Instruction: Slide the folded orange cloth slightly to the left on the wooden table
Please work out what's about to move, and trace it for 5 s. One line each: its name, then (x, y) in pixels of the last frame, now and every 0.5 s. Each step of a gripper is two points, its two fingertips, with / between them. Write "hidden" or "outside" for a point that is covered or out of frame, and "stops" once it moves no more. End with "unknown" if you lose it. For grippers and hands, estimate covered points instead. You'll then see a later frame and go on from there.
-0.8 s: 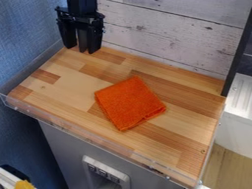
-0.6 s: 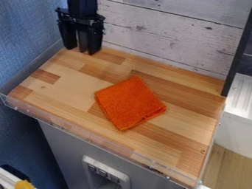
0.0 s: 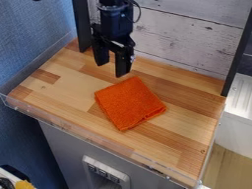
folded orange cloth: (130, 102) (130, 102) (130, 102) (130, 102) (130, 102) (127, 102) (117, 104) (112, 104) (107, 103) stops
black robot gripper: (102, 65)/(120, 77) (115, 80)/(129, 94) (123, 93)/(130, 101) (129, 106)/(132, 110) (130, 110)/(133, 113) (128, 111)/(130, 114) (121, 113)/(124, 115) (122, 97)/(139, 103) (122, 82)/(154, 90) (143, 76)/(178, 86) (160, 77)/(199, 88)

